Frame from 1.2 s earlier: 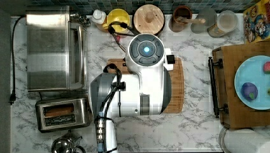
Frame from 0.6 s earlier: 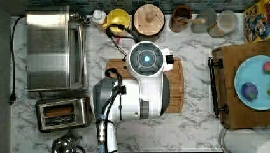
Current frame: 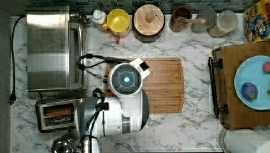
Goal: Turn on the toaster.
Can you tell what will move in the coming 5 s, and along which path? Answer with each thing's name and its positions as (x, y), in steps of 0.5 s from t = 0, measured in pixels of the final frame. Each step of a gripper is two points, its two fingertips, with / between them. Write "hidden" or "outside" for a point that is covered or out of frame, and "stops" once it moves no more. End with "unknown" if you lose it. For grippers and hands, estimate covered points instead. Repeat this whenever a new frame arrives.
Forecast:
gripper: (122, 82)/(118, 82) (104, 101)/(100, 101) (94, 110)/(90, 111) (95, 106)/(91, 107) (96, 108)/(92, 108) (96, 108)/(92, 109) (97, 108)/(93, 109) (98, 106)/(95, 106) stops

